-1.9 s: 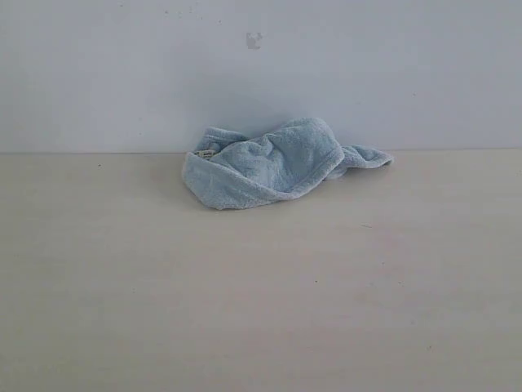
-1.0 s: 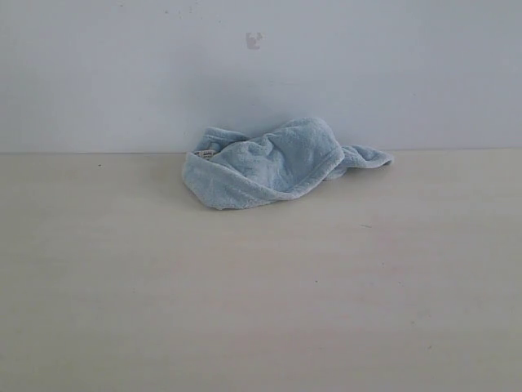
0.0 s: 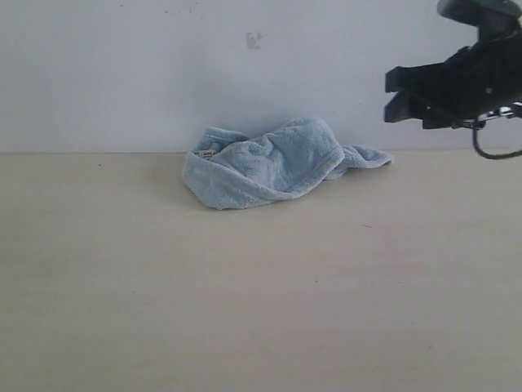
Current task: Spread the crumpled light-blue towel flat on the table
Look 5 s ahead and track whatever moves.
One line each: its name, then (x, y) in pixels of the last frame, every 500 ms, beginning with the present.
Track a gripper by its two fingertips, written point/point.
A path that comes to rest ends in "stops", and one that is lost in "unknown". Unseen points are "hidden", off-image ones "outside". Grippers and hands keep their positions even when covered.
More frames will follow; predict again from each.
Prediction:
light-blue towel: (273, 165) (273, 165) (274, 165) (282, 170) (306, 203) (322, 245) (329, 261) (329, 261) (329, 261) (329, 261) (334, 262)
robot's right gripper: (387, 118)/(423, 125) (330, 147)/(362, 157) (317, 157)/(331, 162) (330, 143)/(331, 143) (390, 235)/(391, 236) (396, 257)/(449, 254) (452, 252)/(499, 252) (445, 240)/(485, 240) (449, 259)/(487, 255) (467, 259)/(468, 259) (479, 243)/(480, 243)

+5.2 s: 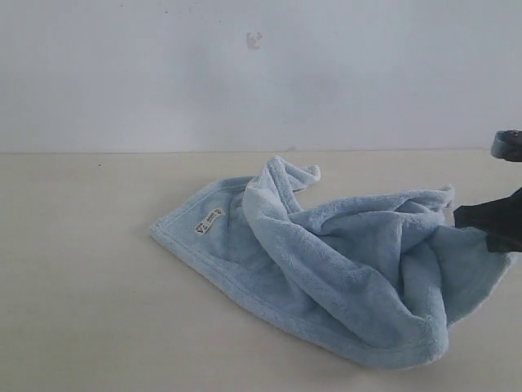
light-blue towel: (338, 263) (359, 277) (360, 276) (360, 275) (360, 274) (360, 274) (360, 274) (360, 274) (360, 274) (359, 274) (321, 256)
robot's left gripper: outside outside outside outside outside (86, 202)/(94, 200) (155, 203)/(181, 205) (151, 215)/(178, 219) (159, 225)/(182, 231) (159, 242)/(161, 242) (65, 206)/(68, 206)
robot's right gripper: (491, 248)/(492, 248) outside outside outside outside outside outside outside outside outside outside

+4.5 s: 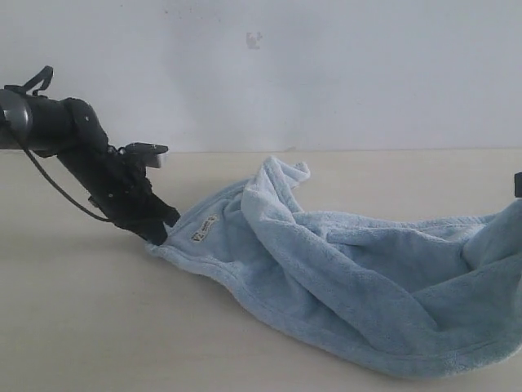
light-blue towel: (359, 274) (321, 256) (283, 239) (272, 291) (269, 354) (268, 375) (264, 323) (260, 262) (263, 267) stops
robot's left gripper: (159, 242)/(161, 242) (65, 206)/(68, 206) (16, 126)/(19, 126) outside outside outside outside (12, 105)/(37, 108) (3, 125)/(20, 127) outside outside/(0, 266)
robot's right gripper: outside outside outside outside outside outside outside (426, 111)/(467, 105) (447, 110)/(448, 110) (479, 215)/(479, 215) (482, 256)/(483, 256)

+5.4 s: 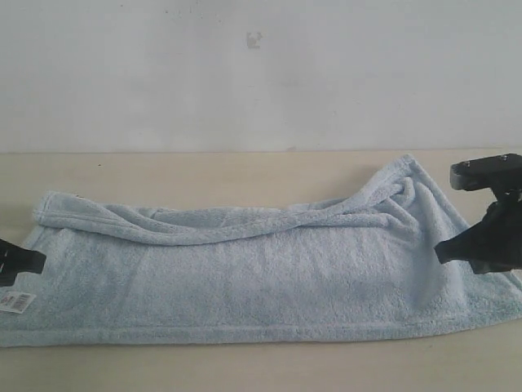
light-blue towel: (265, 269) (265, 269) (275, 275) (296, 288) (298, 290) (296, 291) (286, 298) (268, 313) stops
robot's left gripper: (6, 279)/(9, 280) (6, 276)/(10, 276) (6, 275)/(10, 275) (4, 301)/(7, 301) (34, 278)/(37, 279) (42, 305)/(45, 306) outside outside outside outside/(21, 248) outside/(27, 262)
robot's right gripper: (476, 270)/(476, 270) (467, 276)/(467, 276) (493, 291)/(493, 291) outside outside (497, 271)/(498, 271) (497, 270)/(497, 270) (497, 271)/(497, 271) (485, 236)/(494, 234) (409, 192)/(446, 193) (407, 194)/(444, 192)

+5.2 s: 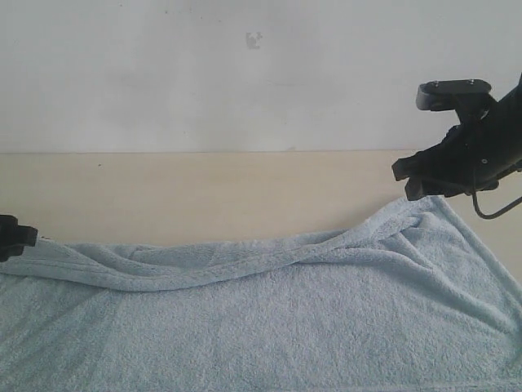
robot's left gripper: outside/(20, 251) outside outside/(23, 246) outside/(18, 233) outside/(20, 251) (3, 255)/(24, 250) (19, 229)/(23, 227) (15, 182)/(20, 179) outside/(19, 224) outside/(13, 249) outside/(29, 250)
robot's right gripper: (407, 196)/(443, 194) (406, 207)/(442, 204) (402, 209)/(438, 206) stops

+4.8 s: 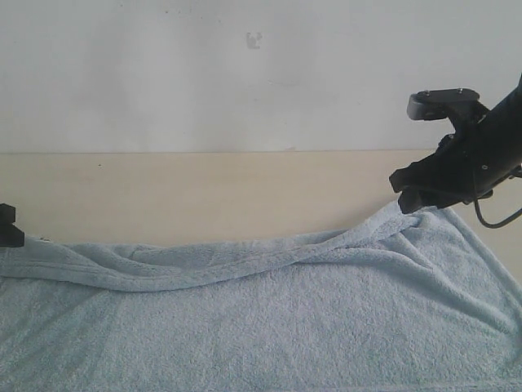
light-blue towel: (265, 315) (265, 315) (251, 298) stops
robot's left gripper: outside/(22, 242) (17, 253)/(29, 249) (19, 169)/(22, 168) (22, 211)/(51, 190) (35, 233)/(37, 232) (24, 278)/(26, 277) (20, 294)/(22, 293) (21, 302)/(23, 301) (23, 300)/(25, 299) (26, 299)/(28, 298) (26, 298)/(29, 297)
robot's right gripper: (400, 209)/(435, 206) (400, 209)/(434, 205) (397, 205)/(432, 203) (389, 212)/(419, 209) (358, 236)/(358, 236) (345, 236)/(346, 236) (338, 237)/(338, 237) (325, 214)/(325, 214) (328, 145)/(328, 145) (257, 204)/(257, 204) (253, 231)/(254, 231)

